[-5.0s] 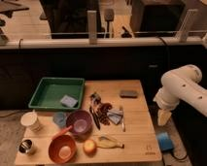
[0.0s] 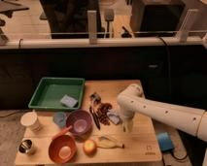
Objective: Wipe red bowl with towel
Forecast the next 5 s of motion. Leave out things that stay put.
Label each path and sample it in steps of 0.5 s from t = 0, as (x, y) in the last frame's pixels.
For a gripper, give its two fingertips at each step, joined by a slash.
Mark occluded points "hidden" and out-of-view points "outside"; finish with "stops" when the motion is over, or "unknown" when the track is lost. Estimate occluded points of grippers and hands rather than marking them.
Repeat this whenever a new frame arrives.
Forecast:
robot's right gripper: (128, 130)/(116, 112) (128, 130)/(115, 113) (128, 130)/(114, 113) (128, 129)/(113, 114) (129, 129)/(113, 114) (129, 128)/(113, 114) (130, 128)/(113, 114) (131, 127)/(114, 114) (132, 127)/(114, 115) (133, 128)/(114, 117) (134, 129)/(115, 118)

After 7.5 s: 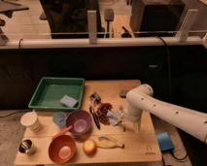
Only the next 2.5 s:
robot's right gripper: (136, 130)/(117, 118) (134, 128)/(116, 115) (128, 122)/(114, 105) (120, 121)/(112, 102) (114, 120)/(110, 106) (113, 117)/(111, 111)

